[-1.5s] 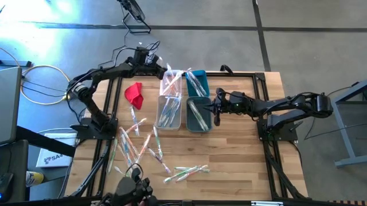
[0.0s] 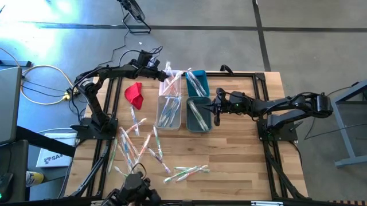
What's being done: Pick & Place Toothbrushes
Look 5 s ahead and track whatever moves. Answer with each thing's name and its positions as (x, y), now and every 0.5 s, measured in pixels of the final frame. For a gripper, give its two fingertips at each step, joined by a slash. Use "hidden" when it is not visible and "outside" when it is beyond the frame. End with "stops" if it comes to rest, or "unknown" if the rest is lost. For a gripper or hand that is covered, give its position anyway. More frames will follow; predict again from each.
robot's left gripper: (165, 76)/(168, 77) (166, 75)/(169, 77) (154, 88)/(157, 91) (161, 103)/(162, 108) (165, 120)/(164, 126) (163, 126)/(163, 131) (164, 126)/(166, 130) (163, 128)/(166, 130) (161, 140)/(165, 142) (160, 143)/(165, 144) (157, 145)/(163, 147)

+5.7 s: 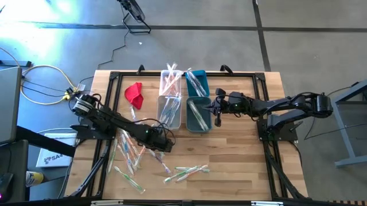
green wrapped toothbrush: (158, 142) (158, 142) (154, 140) (148, 128) (153, 119) (160, 113) (167, 108) (172, 105) (177, 101) (183, 101) (192, 108)
purple wrapped toothbrush: (159, 160) (159, 160) (154, 162) (145, 163) stops
robot's left gripper: (157, 146)/(162, 148) (156, 146)/(161, 148) (155, 146)/(156, 146) (147, 136)/(147, 136) (153, 126)/(153, 126) (160, 118)/(160, 118) (166, 115)/(166, 115) (167, 111)/(167, 111) (174, 104)/(174, 104) (182, 103)/(182, 103) (191, 111)/(191, 111)

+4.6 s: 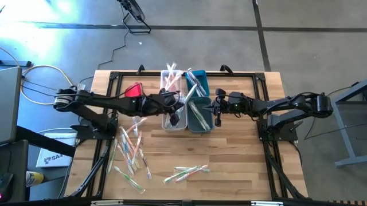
green wrapped toothbrush: (184, 102) (194, 109) (196, 110) stops
robot's left gripper: (184, 104)/(184, 104) (191, 112)/(191, 112) (192, 114)/(192, 114) (192, 116)/(192, 116) (193, 118)/(193, 118) (192, 118)/(192, 118) (193, 118)/(193, 118) (192, 119)/(192, 119) (192, 119)/(192, 119) (191, 118)/(191, 118) (191, 115)/(192, 118)
robot's right gripper: (203, 108)/(203, 108) (203, 111)/(203, 111) (202, 116)/(202, 116) (201, 116)/(200, 111) (199, 115)/(199, 108) (200, 121)/(199, 115) (197, 117)/(197, 111) (195, 114)/(195, 108) (195, 111)/(195, 109) stops

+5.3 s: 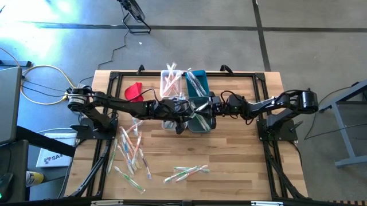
green wrapped toothbrush: (196, 112) (198, 109) (199, 109) (200, 110) (201, 111) (201, 112) (201, 113) (201, 112) (202, 115) (203, 118) (204, 119)
robot's left gripper: (191, 115)/(192, 118) (189, 117)/(190, 120) (178, 115)/(178, 119) (173, 117)/(173, 120) stops
robot's right gripper: (195, 111)/(195, 109) (195, 109)/(195, 108) (197, 108)/(196, 107) (199, 111)/(199, 110) (198, 111)/(198, 110) (198, 113)/(198, 111) (199, 104)/(201, 99) (199, 107)/(200, 101) (197, 113)/(198, 106) (198, 109)/(199, 102) (198, 107)/(199, 99)

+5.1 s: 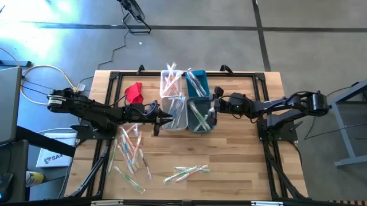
robot's left gripper: (173, 117)/(173, 120) (173, 117)/(173, 120) (173, 117)/(173, 120) (173, 117)/(173, 120) (173, 117)/(174, 119) (157, 110)/(160, 112) (134, 118)/(138, 120) (130, 115)/(133, 116) (126, 111)/(130, 112) (129, 108)/(133, 108) (128, 107)/(134, 108)
robot's right gripper: (199, 109)/(200, 100) (200, 124)/(199, 115) (200, 123)/(199, 116) (204, 119)/(204, 119) (207, 116)/(207, 116) (206, 118)/(206, 118) stops

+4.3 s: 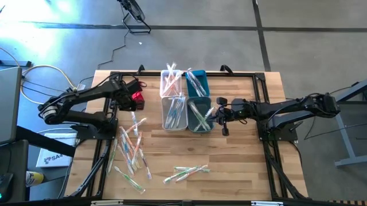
blue wrapped toothbrush: (135, 121) (135, 121) (135, 121) (135, 121) (134, 121) (133, 122) (135, 120) (144, 112) (152, 109) (161, 108) (171, 107)
robot's left gripper: (130, 111)/(133, 111) (129, 108)/(133, 108) (128, 108)/(135, 109) (131, 112)/(138, 113) (130, 115)/(136, 116) (133, 115)/(134, 115) (137, 111)/(138, 111) (147, 106)/(147, 106) (164, 97)/(164, 97) (167, 96)/(168, 96) (177, 92)/(177, 93)

